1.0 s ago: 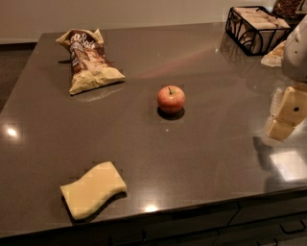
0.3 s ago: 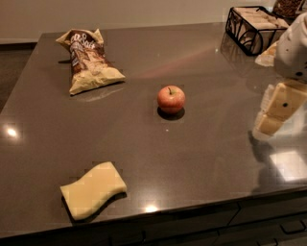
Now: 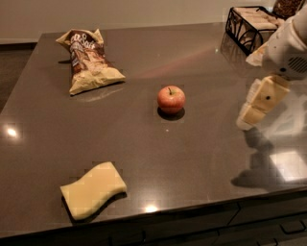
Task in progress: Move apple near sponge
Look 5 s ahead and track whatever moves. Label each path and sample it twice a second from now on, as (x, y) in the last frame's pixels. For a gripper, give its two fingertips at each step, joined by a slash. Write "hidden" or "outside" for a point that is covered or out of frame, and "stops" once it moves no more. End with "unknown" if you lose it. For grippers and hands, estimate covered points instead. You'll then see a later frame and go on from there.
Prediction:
red apple: (171, 99) (171, 99) (171, 99) (171, 99) (171, 99) (171, 99) (170, 99) (163, 99) (145, 108) (133, 122) (128, 135)
robot gripper: (242, 126)/(248, 61) (213, 113)/(227, 57) (192, 109)/(209, 59) (179, 111)/(195, 64) (170, 115)/(185, 70) (165, 112)/(173, 83) (162, 111)/(166, 88) (157, 113)/(157, 88) (143, 126)/(136, 94) (133, 140)/(121, 107) (129, 154)/(115, 121)

